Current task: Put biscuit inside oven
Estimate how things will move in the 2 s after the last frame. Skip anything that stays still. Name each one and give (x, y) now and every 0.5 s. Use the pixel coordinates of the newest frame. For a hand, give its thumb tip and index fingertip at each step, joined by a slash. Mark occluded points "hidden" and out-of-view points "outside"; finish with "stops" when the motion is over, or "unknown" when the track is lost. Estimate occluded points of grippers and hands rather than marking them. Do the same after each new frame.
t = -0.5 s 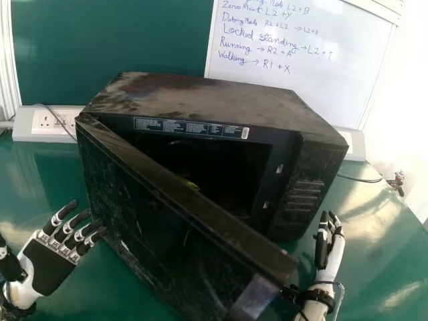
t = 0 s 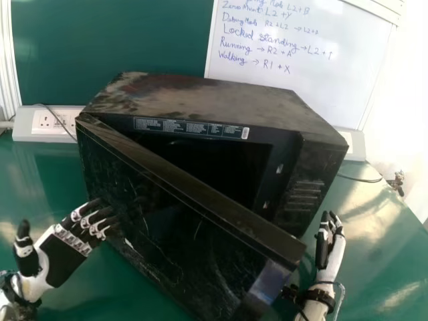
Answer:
black microwave door: (183, 221) (190, 206) (192, 187) (189, 179) (189, 179)
left robot hand: (25, 221)/(100, 201) (59, 208)/(124, 195) (91, 196)/(150, 187) (108, 186)/(158, 177) (107, 182)/(157, 173)

